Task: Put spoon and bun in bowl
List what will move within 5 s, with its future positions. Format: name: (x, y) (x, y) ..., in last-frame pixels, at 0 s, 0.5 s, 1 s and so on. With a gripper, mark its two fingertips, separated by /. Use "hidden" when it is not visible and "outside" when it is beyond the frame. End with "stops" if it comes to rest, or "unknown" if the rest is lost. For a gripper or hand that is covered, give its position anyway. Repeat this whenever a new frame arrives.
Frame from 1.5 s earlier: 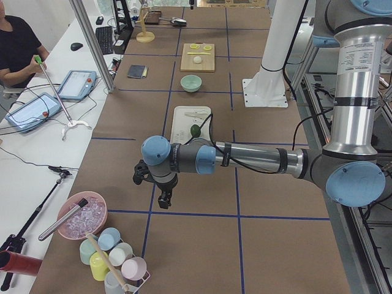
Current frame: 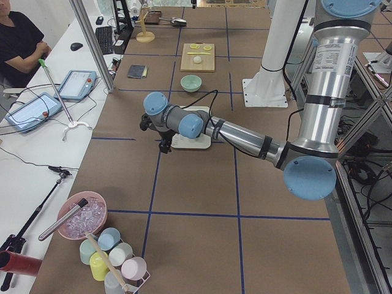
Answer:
white spoon: hidden hidden hidden (196, 115) (196, 115) (196, 113) (196, 111) (196, 108) (192, 87) (185, 75) (184, 79)
left black gripper: (164, 153)/(166, 152) (171, 141)/(173, 140) (179, 129)/(181, 128) (186, 118)/(188, 116) (188, 119)/(190, 117) (189, 116)/(192, 115) (190, 112)/(192, 111) (191, 108)/(193, 107) (188, 86)/(190, 85) (182, 77)/(184, 76) (180, 85)/(182, 84)
right black gripper: (194, 9)/(195, 9) (194, 9)/(196, 9) (194, 9)/(196, 9) (194, 10)/(196, 10) (194, 10)/(196, 10) (194, 10)/(196, 10) (194, 10)/(196, 10) (194, 10)/(196, 10) (194, 10)/(195, 10) (194, 12)/(195, 12) (193, 26)/(195, 26)

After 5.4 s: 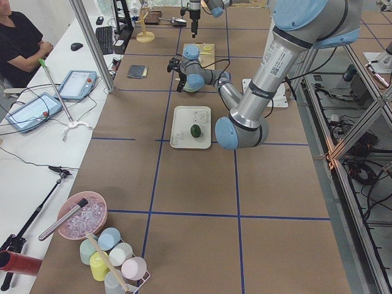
left black gripper: (178, 92)/(180, 92) (178, 97)/(180, 97) (178, 99)/(180, 99) (178, 102)/(180, 102) (176, 103)/(178, 103) (175, 104)/(177, 105) (173, 105)/(175, 106) (173, 106)/(175, 107) (173, 107)/(175, 108) (166, 119)/(168, 120) (152, 139)/(156, 142)
right black gripper: (193, 38)/(195, 38) (194, 47)/(196, 47) (196, 51)/(198, 51) (198, 54)/(200, 54) (196, 57)/(198, 57) (194, 60)/(196, 60) (192, 63)/(195, 63) (193, 65)/(195, 65) (193, 68)/(196, 68) (192, 61)/(195, 61) (190, 45)/(192, 45)

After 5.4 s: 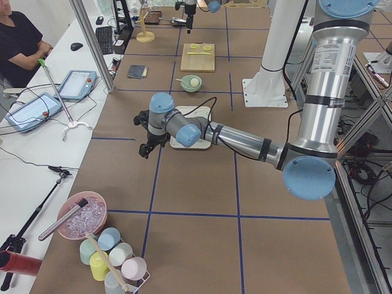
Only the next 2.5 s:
left black gripper: (141, 156)/(146, 159) (141, 175)/(147, 178) (142, 194)/(147, 196) (143, 207)/(148, 209) (145, 209)/(151, 210) (148, 211)/(153, 212)
right black gripper: (188, 33)/(190, 33) (189, 24)/(191, 24) (189, 15)/(191, 15) (190, 9)/(192, 9) stops

